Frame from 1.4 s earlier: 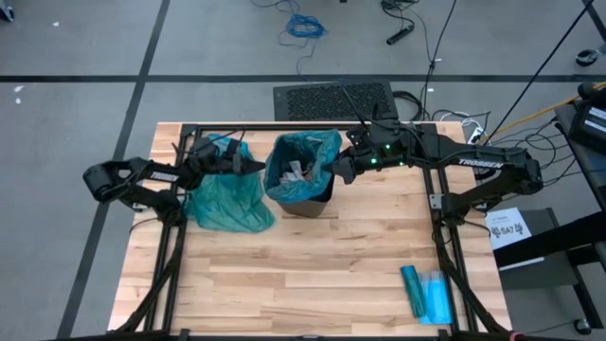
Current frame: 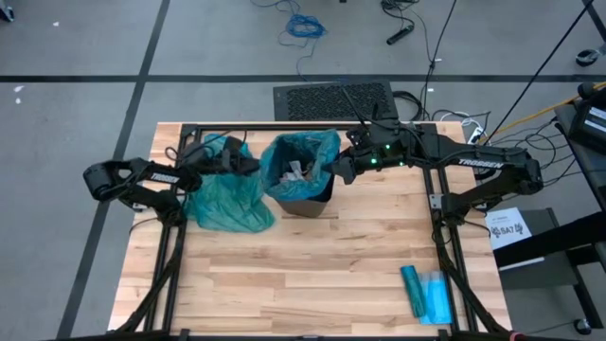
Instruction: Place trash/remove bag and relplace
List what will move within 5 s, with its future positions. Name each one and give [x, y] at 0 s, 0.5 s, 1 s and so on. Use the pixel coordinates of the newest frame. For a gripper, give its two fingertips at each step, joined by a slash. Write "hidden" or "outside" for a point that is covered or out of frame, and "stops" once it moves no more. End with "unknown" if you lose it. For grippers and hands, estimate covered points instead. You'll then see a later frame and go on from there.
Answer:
robot's left gripper: [268, 165]/[265, 163] [267, 158]/[261, 156] [265, 156]/[259, 154] [255, 159]/[251, 156] [258, 168]/[254, 165] [261, 163]/[257, 161] [264, 152]/[264, 152] [269, 142]/[269, 142] [284, 161]/[284, 161] [289, 160]/[289, 160] [290, 165]/[288, 165]
robot's right gripper: [322, 167]/[326, 164] [314, 166]/[318, 163] [310, 164]/[313, 161] [311, 174]/[315, 170] [312, 172]/[315, 169] [312, 171]/[315, 168] [310, 168]/[313, 165] [306, 158]/[308, 154] [301, 162]/[304, 158] [300, 171]/[303, 167] [309, 177]/[313, 173]

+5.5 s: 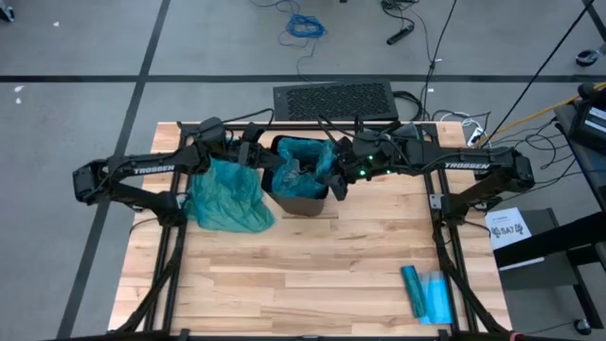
robot's left gripper: [292, 167]/[290, 167] [291, 169]/[289, 168] [287, 170]/[286, 169] [288, 163]/[287, 163] [280, 167]/[281, 168] [262, 164]/[265, 166] stops
robot's right gripper: [316, 179]/[319, 174] [319, 180]/[323, 174] [322, 174]/[325, 168] [322, 171]/[325, 165] [327, 168]/[330, 163] [347, 156]/[351, 152] [355, 155]/[359, 153] [348, 150]/[348, 150] [339, 155]/[339, 156] [339, 149]/[339, 149] [345, 143]/[345, 143]

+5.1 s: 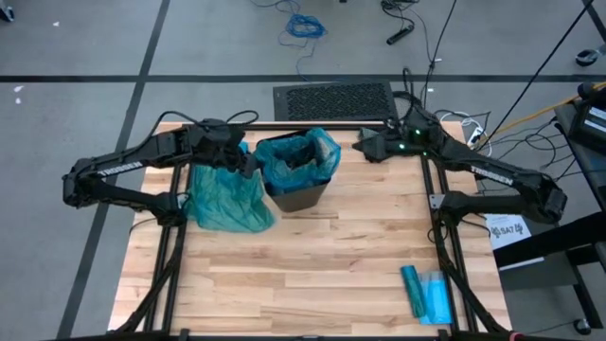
robot's right gripper: [351, 146]/[351, 146] [360, 148]/[360, 148] [345, 147]/[344, 149] [339, 151]/[338, 152] [342, 151]/[342, 151] [344, 160]/[344, 160] [344, 157]/[345, 149] [341, 155]/[344, 143] [333, 158]/[336, 146] [332, 153]/[334, 148] [343, 147]/[343, 147]

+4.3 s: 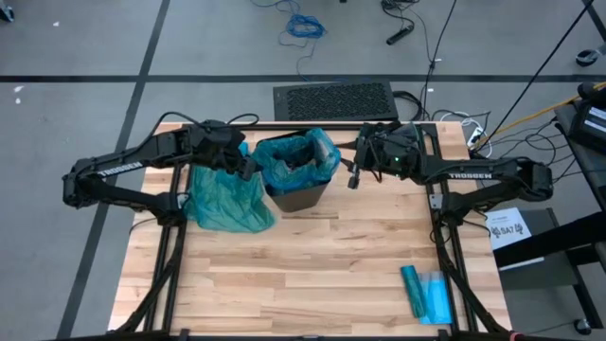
robot's left gripper: [259, 165]/[263, 167] [259, 165]/[263, 167] [263, 168]/[267, 170] [265, 167]/[269, 169] [274, 144]/[276, 148] [252, 143]/[255, 147] [246, 152]/[249, 155] [255, 163]/[259, 166] [250, 166]/[254, 170] [242, 156]/[244, 160] [248, 154]/[251, 158]
robot's right gripper: [331, 154]/[333, 146] [339, 149]/[339, 149] [348, 130]/[348, 130] [343, 107]/[343, 107] [331, 114]/[331, 114] [336, 129]/[336, 129] [336, 129]/[336, 129] [334, 141]/[334, 141] [335, 146]/[335, 146] stops

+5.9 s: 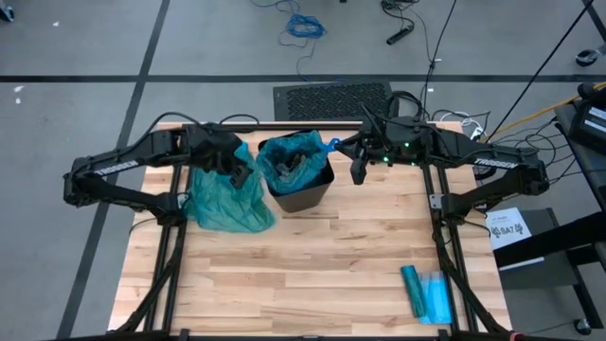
robot's left gripper: [247, 164]/[253, 170] [251, 174]/[257, 177] [254, 162]/[256, 162] [261, 161]/[263, 160] [263, 159]/[263, 159] [263, 158]/[263, 158] [258, 146]/[258, 146] [246, 155]/[246, 155] [240, 153]/[240, 153] [250, 168]/[250, 167] [258, 167]/[260, 166]

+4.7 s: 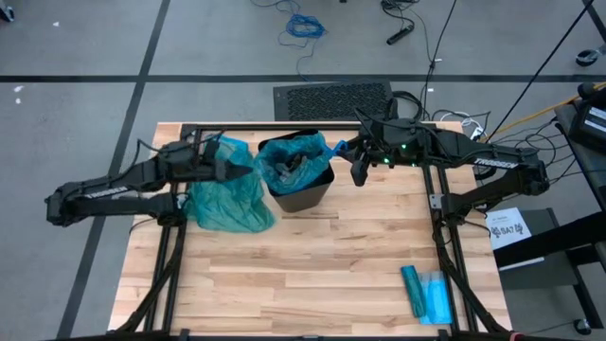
robot's left gripper: [252, 170]/[254, 169] [262, 168]/[263, 167] [265, 158]/[266, 156] [270, 154]/[270, 154] [263, 135]/[263, 135] [258, 127]/[258, 127] [259, 127]/[259, 127] [272, 128]/[272, 128] [271, 122]/[271, 122] [283, 130]/[283, 130] [294, 135]/[294, 135]
robot's right gripper: [337, 151]/[339, 148] [337, 151]/[339, 148] [336, 151]/[339, 147] [335, 151]/[337, 147] [327, 148]/[330, 145] [323, 147]/[325, 144] [324, 133]/[326, 129] [322, 111]/[323, 105] [308, 122]/[309, 117] [297, 139]/[300, 127] [285, 142]/[288, 128]

